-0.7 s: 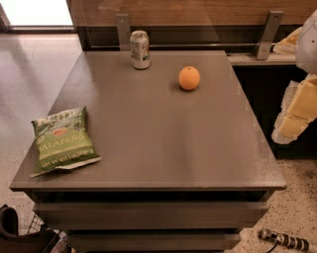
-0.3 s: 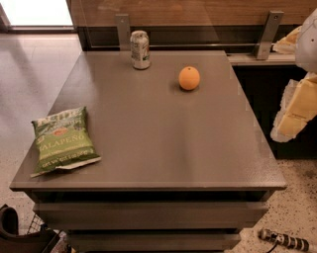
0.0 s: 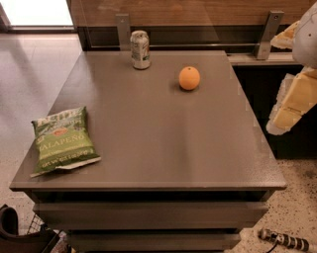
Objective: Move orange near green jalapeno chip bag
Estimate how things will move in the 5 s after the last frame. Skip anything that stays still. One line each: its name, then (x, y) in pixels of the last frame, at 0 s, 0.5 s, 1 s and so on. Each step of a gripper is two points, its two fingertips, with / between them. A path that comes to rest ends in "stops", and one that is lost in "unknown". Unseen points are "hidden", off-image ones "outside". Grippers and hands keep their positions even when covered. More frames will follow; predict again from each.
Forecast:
orange: (189, 79) (189, 79) (189, 79) (189, 79) (189, 79) (189, 79) (189, 79) (188, 79) (183, 79) (182, 78) (180, 74)
robot gripper: (271, 129)/(272, 43) (242, 95)/(262, 27) (219, 69)/(251, 14) (197, 64)/(229, 25) (188, 67)/(220, 36) (184, 76)/(215, 47) (175, 86)/(205, 62) (171, 86)/(186, 69) (172, 83)/(179, 72) (170, 82)/(178, 71) (169, 78)/(177, 67)

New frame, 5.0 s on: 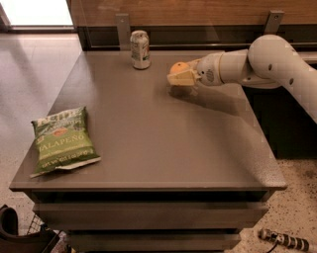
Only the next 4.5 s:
orange: (180, 74) (178, 80) (176, 87) (163, 113) (145, 133) (131, 145) (126, 149) stops
robot gripper: (169, 78)/(177, 67) (166, 86)/(174, 72) (162, 94)/(172, 78) (149, 122)/(160, 103) (131, 144)/(141, 121) (117, 159)/(127, 133) (113, 162)/(122, 136) (113, 162)/(122, 136) (111, 164)/(121, 135) (110, 166)/(120, 134)

